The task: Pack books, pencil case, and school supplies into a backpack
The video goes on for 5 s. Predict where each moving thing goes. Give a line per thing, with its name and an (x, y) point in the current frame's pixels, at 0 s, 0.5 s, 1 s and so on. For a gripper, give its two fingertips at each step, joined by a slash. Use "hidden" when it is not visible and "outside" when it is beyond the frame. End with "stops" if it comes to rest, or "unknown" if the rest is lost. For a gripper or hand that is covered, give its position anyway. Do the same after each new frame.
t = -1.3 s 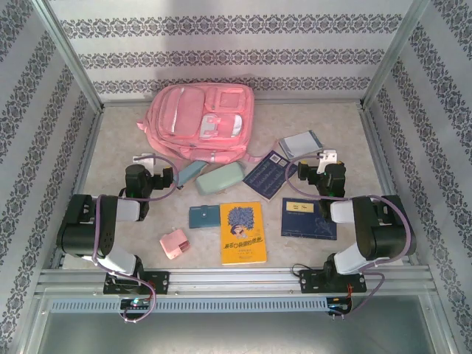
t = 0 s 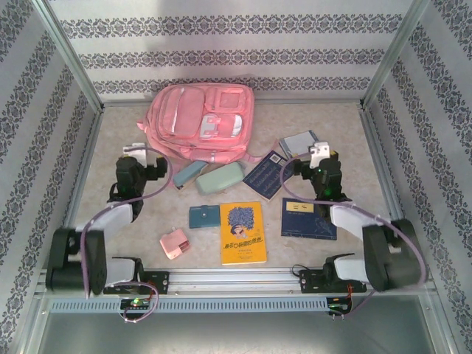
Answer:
pink backpack: (201, 122) (201, 122) (201, 122) (201, 122) (198, 123) (192, 126) (191, 123) (196, 123) (207, 138) (208, 140) (208, 155)
robot's left gripper: (138, 154)/(164, 155) (146, 122)/(177, 124) (160, 125)/(187, 125) (167, 117)/(189, 117) (171, 121)/(171, 121) (166, 127)/(166, 127) (171, 113)/(171, 112) (182, 97)/(182, 97) (198, 125)/(198, 125) (199, 122)/(199, 121) (213, 122)/(214, 122)
robot's right gripper: (297, 154)/(323, 151) (259, 142)/(289, 130) (259, 148)/(284, 148) (249, 161)/(274, 161) (241, 154)/(264, 155) (228, 147)/(246, 149) (225, 138)/(241, 142) (229, 122)/(252, 125) (265, 154)/(280, 162) (259, 172)/(262, 173) (242, 132)/(255, 138)

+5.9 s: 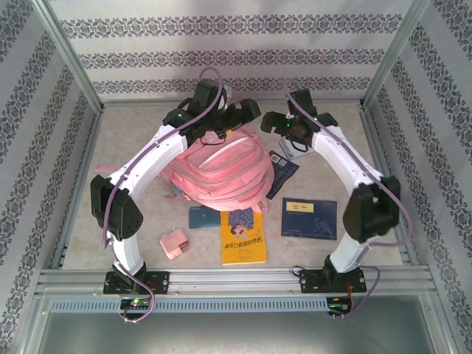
pink backpack: (219, 167) (219, 167) (218, 166) (217, 165) (215, 165) (215, 165) (211, 151) (204, 150) (204, 151) stops
robot's left gripper: (240, 127)/(260, 114) (218, 138)/(242, 140) (222, 157)/(243, 160) (232, 163)/(241, 164) (231, 169)/(239, 170) (234, 169)/(234, 168) (224, 135)/(225, 134) (215, 123)/(215, 123) (215, 126)/(215, 125) stops
robot's right gripper: (266, 124)/(290, 132) (276, 148)/(295, 157) (261, 166)/(280, 174) (251, 172)/(268, 177) (252, 173)/(269, 178) (253, 174)/(269, 177) (234, 181)/(251, 173) (224, 198)/(236, 184) (215, 198)/(224, 186) (207, 197)/(216, 186) (211, 195)/(223, 185)

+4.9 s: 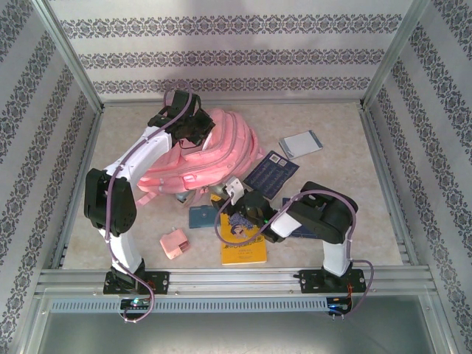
blue pencil case: (190, 185) (190, 185) (190, 185) (191, 186) (191, 186) (191, 186) (192, 186) (195, 189) (198, 190) stops
mint green case: (228, 176) (228, 176) hidden hidden hidden hidden hidden hidden hidden hidden (233, 165)
robot's right gripper: (212, 194)/(223, 184) (209, 192)/(221, 182) (206, 190)/(216, 183) (206, 197)/(217, 187) (203, 187)/(212, 180) (200, 188)/(207, 183) (207, 188)/(208, 187) (216, 185)/(217, 184) (225, 179)/(226, 178) (229, 176)/(230, 175) (237, 173)/(238, 172)

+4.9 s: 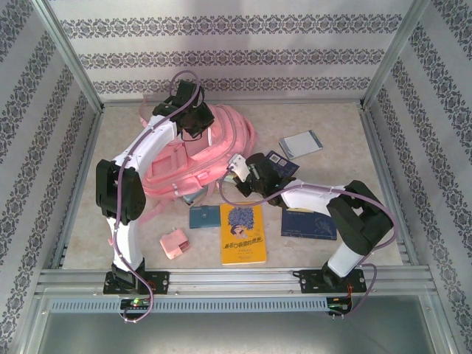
pink backpack: (196, 150) (196, 150) (196, 148) (205, 140) (208, 138) (205, 140) (200, 140) stops
robot's left gripper: (212, 122)/(213, 122) (211, 122)/(212, 121) (211, 115)/(211, 115) (212, 106)/(212, 106) (214, 118)/(220, 117) (174, 159)/(181, 146) (181, 180)/(184, 169) (188, 177)/(190, 167) (189, 172)/(190, 169) stops
robot's right gripper: (236, 174)/(237, 174) (244, 163)/(245, 163) (247, 155)/(247, 155) (232, 161)/(232, 160) (214, 177)/(215, 176) (202, 185)/(203, 184) (198, 185)/(198, 185) (197, 186)/(198, 185) (196, 187)/(197, 187) (197, 187)/(197, 187) (206, 188)/(207, 187)

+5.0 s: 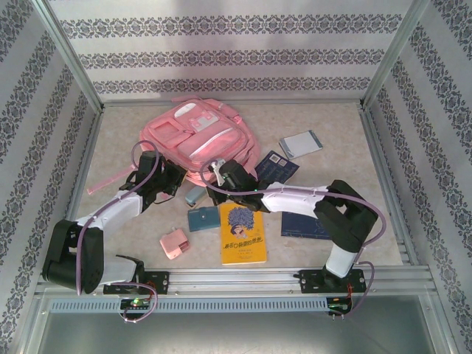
pink backpack: (200, 140) (199, 140) (198, 143) (194, 149) (192, 150) (192, 150) (192, 150) (191, 149) (190, 148) (187, 147) (187, 146)
robot's left gripper: (189, 172)/(189, 171) (188, 172)/(189, 171) (179, 165)/(184, 156) (177, 190)/(185, 173) (180, 198)/(185, 185) (180, 191)/(184, 181) (180, 187)/(184, 177) (180, 178)/(180, 177) (170, 167)/(170, 166) (168, 160)/(168, 160) (165, 159)/(165, 158)
robot's right gripper: (208, 187)/(209, 187) (228, 179)/(229, 179) (214, 179)/(214, 178) (196, 192)/(197, 191) (192, 193)/(193, 192) (191, 192)/(192, 192) (191, 193)/(192, 192) (192, 192)/(193, 192) (206, 183)/(207, 183) (217, 172)/(218, 172) (224, 167)/(225, 166)

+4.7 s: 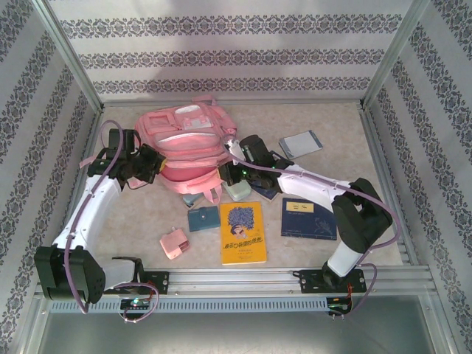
pink backpack: (187, 147) (187, 146) (183, 149) (180, 151) (181, 151) (181, 150) (177, 148) (178, 148) (178, 149) (185, 145) (192, 141)
robot's left gripper: (167, 160)/(167, 160) (162, 156)/(162, 156) (148, 166)/(156, 148) (169, 185)/(174, 165) (177, 180)/(181, 167) (179, 165)/(179, 165) (171, 147)/(171, 147) (168, 139)/(169, 138) (170, 135)/(170, 135) (186, 130)/(187, 129) (202, 138)/(207, 130)
robot's right gripper: (219, 170)/(220, 170) (222, 167)/(223, 166) (198, 178)/(199, 178) (191, 180)/(192, 180) (191, 181)/(192, 181) (192, 179)/(193, 178) (208, 162)/(208, 161) (222, 148)/(223, 148) (232, 139)/(238, 139) (210, 148)/(212, 147) (204, 148)/(208, 148)

